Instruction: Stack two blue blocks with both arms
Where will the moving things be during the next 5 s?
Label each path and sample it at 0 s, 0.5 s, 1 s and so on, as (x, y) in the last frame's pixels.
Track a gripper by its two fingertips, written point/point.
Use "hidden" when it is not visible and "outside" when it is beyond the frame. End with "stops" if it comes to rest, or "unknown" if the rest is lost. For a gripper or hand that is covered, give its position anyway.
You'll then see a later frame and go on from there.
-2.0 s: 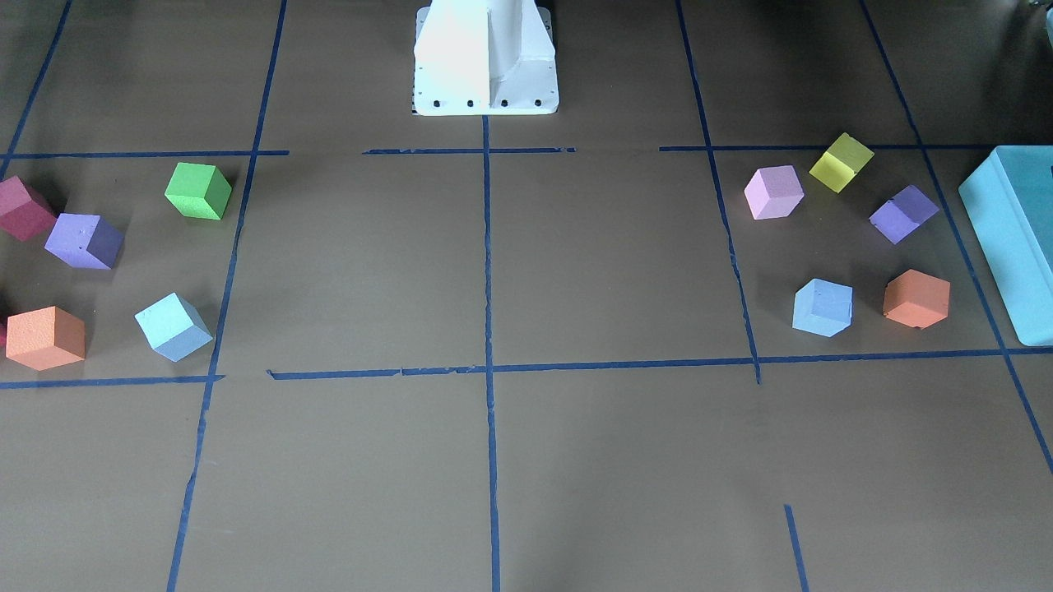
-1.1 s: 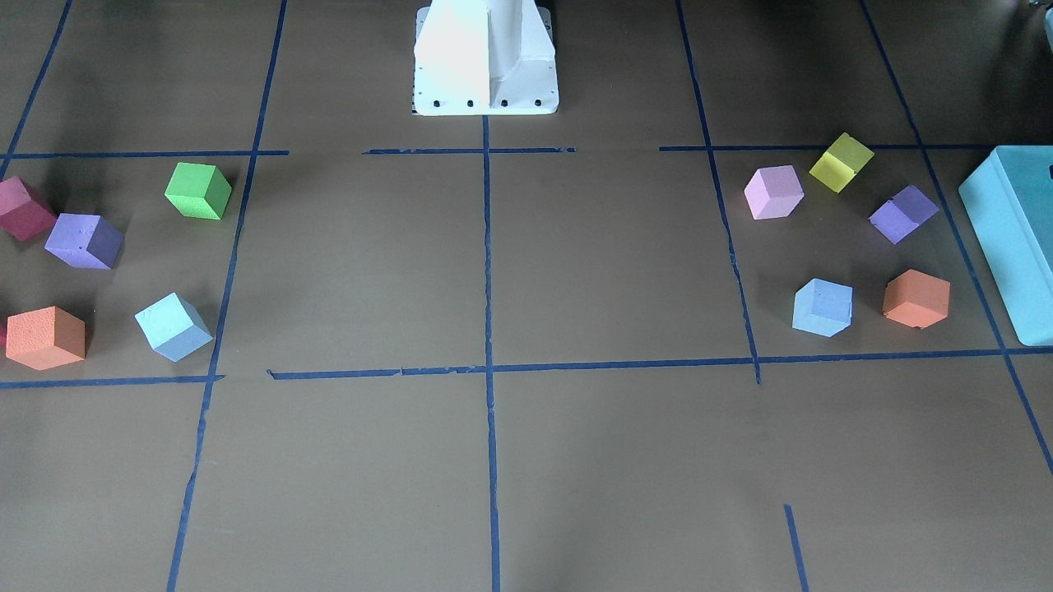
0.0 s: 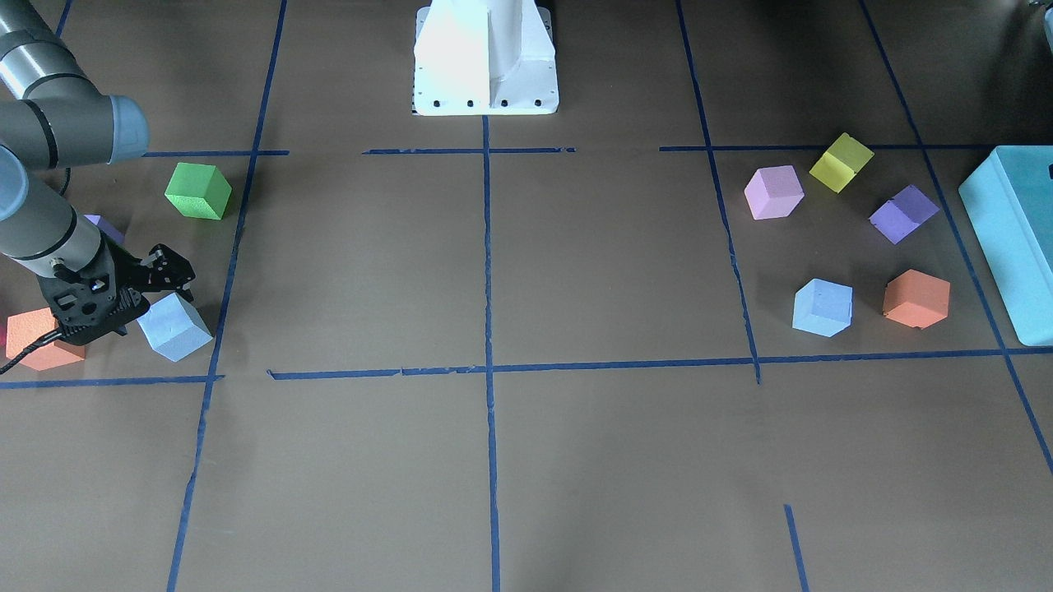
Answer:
light blue block: (173, 327) (183, 331) (198, 335) (320, 323) (437, 309) (495, 302) stops
robot's right gripper: (190, 300)/(130, 331) (203, 305)/(147, 334) (221, 323)/(184, 338) (346, 318)/(308, 320) (489, 306)/(453, 301) (520, 301)/(482, 296) (532, 300)/(473, 293) (442, 301)/(372, 300) (183, 307)/(104, 324) outside outside

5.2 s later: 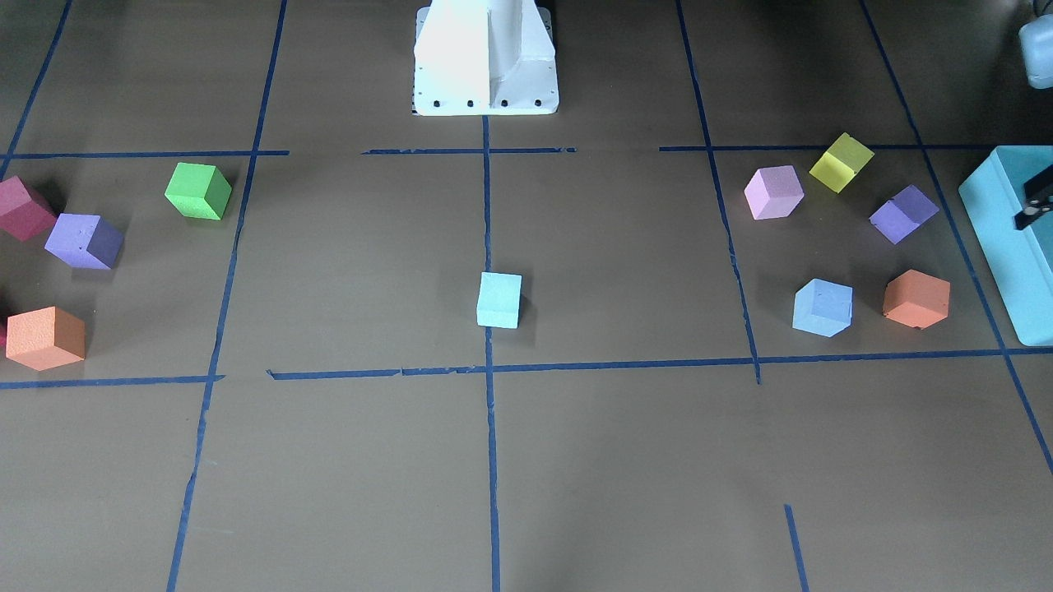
light blue block: (823, 307) (823, 307) (823, 307) (823, 307) (781, 309) (736, 311) (670, 307) (575, 294) (497, 283) stops
robot's left gripper: outside/(1028, 229) (953, 281)/(890, 257) (877, 306)/(821, 286) (853, 316)/(798, 299) (830, 320)/(794, 309) (802, 319)/(767, 311) (654, 310)/(619, 307) (533, 297)/(499, 294) (514, 288)/(480, 284) (518, 289)/(472, 284) (535, 285)/(471, 277)

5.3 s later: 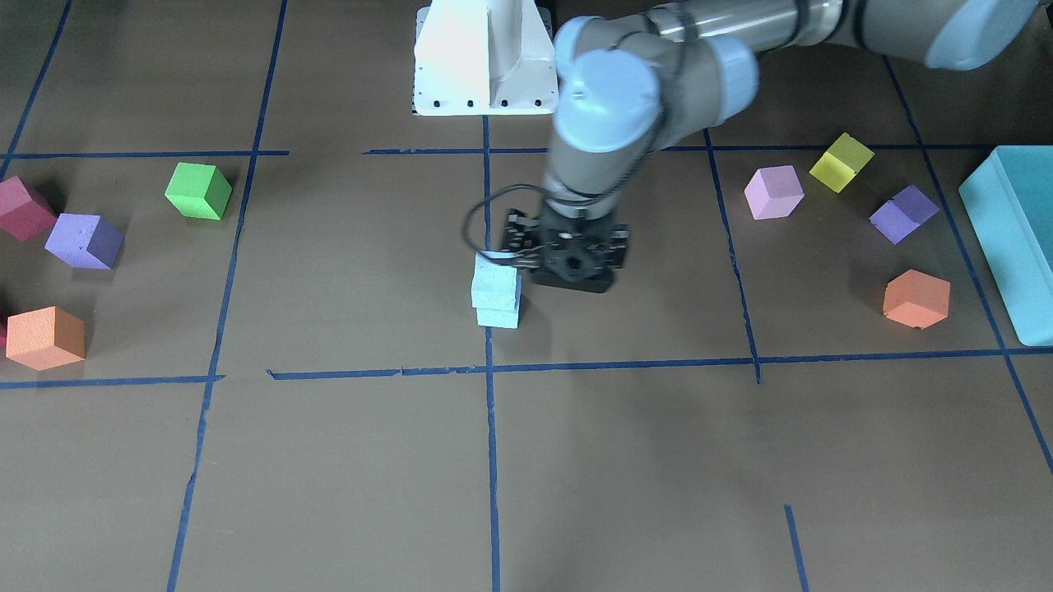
robot's left gripper: (595, 276)/(529, 266) (815, 281)/(747, 263) outside/(1002, 224) outside outside outside stops

